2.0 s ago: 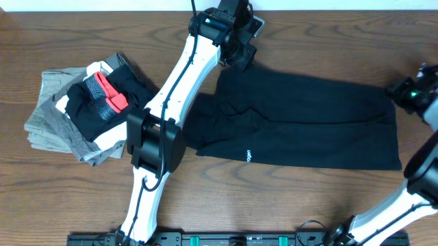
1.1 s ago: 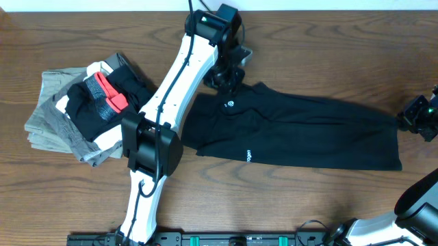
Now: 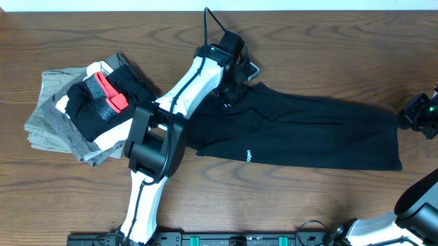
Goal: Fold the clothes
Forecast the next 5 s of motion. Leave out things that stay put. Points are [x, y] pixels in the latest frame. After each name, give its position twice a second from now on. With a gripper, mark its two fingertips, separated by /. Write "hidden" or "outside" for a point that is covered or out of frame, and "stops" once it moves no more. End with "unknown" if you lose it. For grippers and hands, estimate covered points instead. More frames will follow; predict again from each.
robot's left gripper: [236, 98]/[237, 99] [228, 85]/[233, 91] [225, 91]/[235, 100] [228, 100]/[228, 100] [218, 97]/[219, 98] [203, 122]/[205, 124] [208, 107]/[218, 116] [237, 103]/[252, 117] [246, 120]/[246, 121] [243, 123]/[243, 123] [241, 140]/[243, 142]
robot's right gripper: [401, 114]/[401, 114] [401, 114]/[401, 114] [401, 114]/[401, 114] [401, 114]/[401, 114] [400, 116]/[400, 116] [397, 126]/[398, 128] [395, 124]/[403, 133] [389, 118]/[397, 127] stops

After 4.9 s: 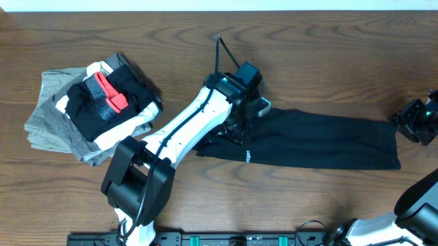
black shirt with white logo: [285, 137] [285, 137] [285, 137] [285, 137] [285, 137] [285, 137] [283, 136] [300, 128] [294, 125] [280, 129] [286, 128]
robot's left gripper: [244, 139]/[245, 139] [230, 127]/[243, 137] [224, 143]/[237, 154] [223, 146]/[235, 157] [221, 145]/[236, 156] [199, 102]/[227, 111] [167, 98]/[197, 99] [167, 97]/[197, 99] [157, 92]/[189, 93] [153, 91]/[186, 91] [153, 91]/[186, 91]
robot's right gripper: [390, 117]/[397, 127] [390, 118]/[402, 132] [374, 144]/[387, 159] [388, 141]/[393, 146] [391, 131]/[405, 149] [381, 136]/[398, 151] [375, 141]/[375, 141] [417, 104]/[417, 104] [322, 92]/[322, 92] [268, 118]/[268, 118] [283, 120]/[283, 120]

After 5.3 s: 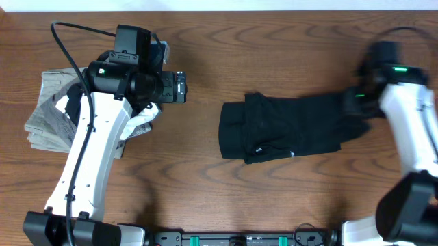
black shirt with white logo: [291, 126] [306, 125] [290, 127] [289, 128] [289, 128] [289, 128] [289, 128] [289, 128] [283, 128] stops
robot's left gripper: [153, 91]/[186, 91] [153, 90]/[186, 91] [153, 90]/[186, 90] [153, 89]/[186, 90] [190, 105]/[218, 107] [212, 115]/[237, 117] [193, 105]/[219, 105] stops
robot's right gripper: [357, 110]/[357, 110] [381, 101]/[381, 101] [325, 109]/[325, 109] [303, 118]/[321, 117] [348, 107]/[368, 116] [310, 120]/[327, 122] [278, 129]/[295, 126] [281, 130]/[292, 129] [284, 122]/[284, 122] [277, 109]/[284, 109] [304, 121]/[304, 121]

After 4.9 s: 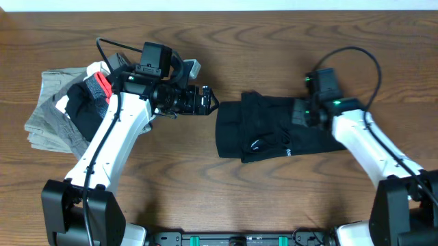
black shirt with white logo: [282, 128] [282, 128] [282, 128] [288, 128] [302, 129] [305, 130] [300, 129] [289, 129] [289, 129] [290, 130] [294, 130]
robot's left gripper: [192, 105]/[218, 106] [189, 107]/[216, 108] [214, 115]/[242, 122] [226, 132]/[252, 132] [254, 133]/[268, 135] [251, 142]/[270, 141] [230, 135]/[252, 130] [227, 135]/[247, 131] [208, 122]/[231, 117] [218, 129]/[240, 126] [246, 134]/[266, 136]
robot's right gripper: [299, 116]/[299, 116] [271, 138]/[271, 138] [300, 95]/[303, 96] [358, 103]/[369, 108] [358, 103]/[369, 108] [357, 104]/[368, 110] [355, 106]/[365, 111] [316, 121]/[323, 124] [305, 129]/[308, 131] stops

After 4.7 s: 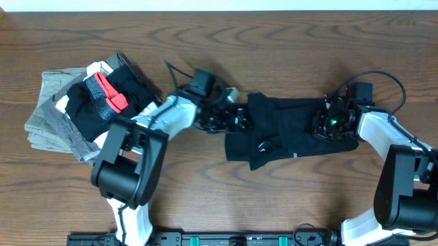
black shirt with white logo: [292, 130] [290, 132] [269, 134] [250, 130] [258, 137] [258, 137] [259, 138] [259, 138] [259, 138] [258, 138] [262, 140]
robot's left gripper: [233, 130]/[254, 130] [250, 139]/[253, 139] [212, 127]/[213, 127] [244, 120]/[245, 121] [244, 125]/[265, 144] [248, 117]/[253, 121] [271, 142]/[271, 142] [293, 162]/[293, 162] [254, 116]/[254, 117] [250, 133]/[250, 134] [263, 141]/[267, 143]
robot's right gripper: [305, 129]/[308, 131] [306, 130]/[309, 131] [316, 115]/[320, 116] [319, 116]/[323, 117] [319, 119]/[323, 120] [318, 119]/[323, 121] [318, 120]/[323, 122] [318, 120]/[323, 121] [319, 119]/[324, 120] stops

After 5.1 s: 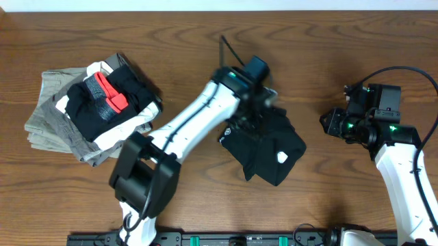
black shirt with white logo: [264, 141] [264, 141] [263, 143] [205, 122] [109, 84] [106, 89] [109, 90] stops
robot's left gripper: [250, 129]/[259, 133] [230, 120]/[249, 132] [247, 135]/[248, 136] [192, 79]/[194, 80] [92, 93]/[95, 92] [63, 121]/[78, 101] [112, 76]/[144, 82] [125, 113]/[168, 128] stops
robot's right gripper: [320, 119]/[326, 121] [315, 119]/[322, 121] [314, 121]/[321, 123] [314, 121]/[321, 123] [314, 121]/[321, 123] [314, 121]/[321, 123] [320, 99]/[330, 99] [318, 121]/[354, 114] [310, 137]/[344, 131] [311, 152]/[350, 139] [325, 145]/[377, 128]

